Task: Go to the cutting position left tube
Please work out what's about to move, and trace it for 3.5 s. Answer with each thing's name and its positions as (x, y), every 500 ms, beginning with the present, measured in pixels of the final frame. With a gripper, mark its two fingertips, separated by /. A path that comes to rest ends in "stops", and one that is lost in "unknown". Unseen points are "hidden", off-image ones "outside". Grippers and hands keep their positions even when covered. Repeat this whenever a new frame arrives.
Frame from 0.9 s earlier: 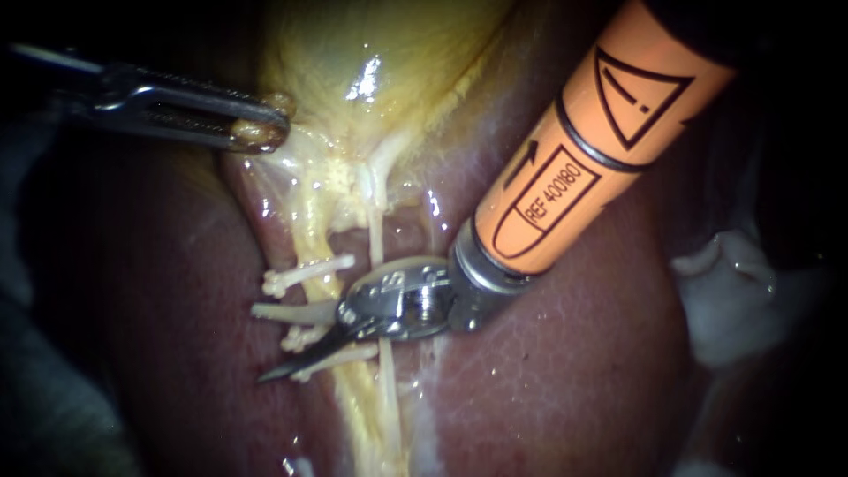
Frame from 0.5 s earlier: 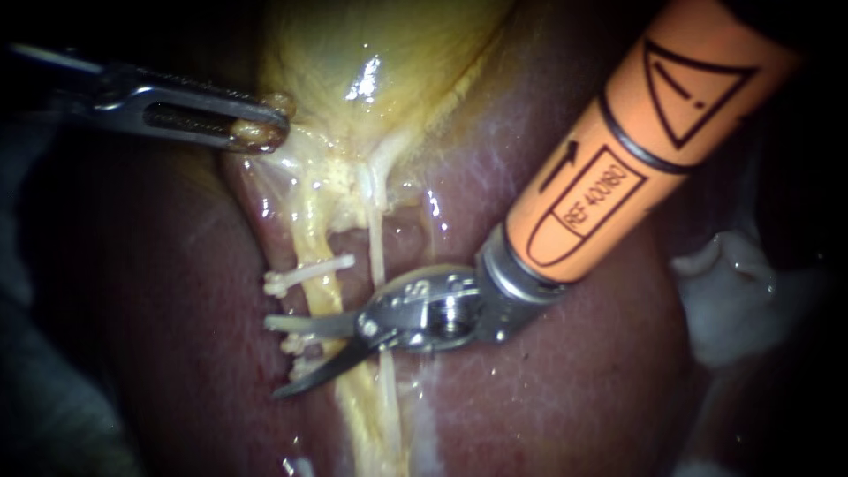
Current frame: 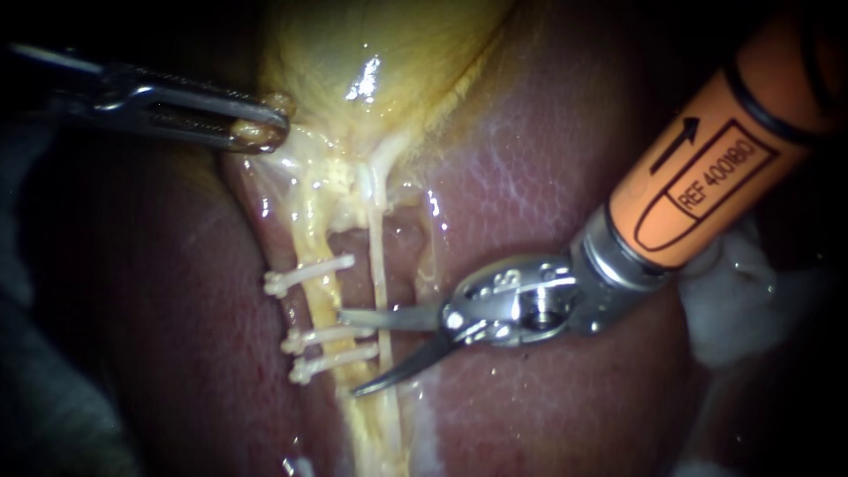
right gripper: (341, 317)/(352, 394) (370, 303)/(384, 380) (364, 285)/(374, 354) (356, 279)/(365, 344) (331, 288)/(338, 351) (292, 306)/(291, 366) (266, 306)/(269, 365) (240, 306)/(247, 364)

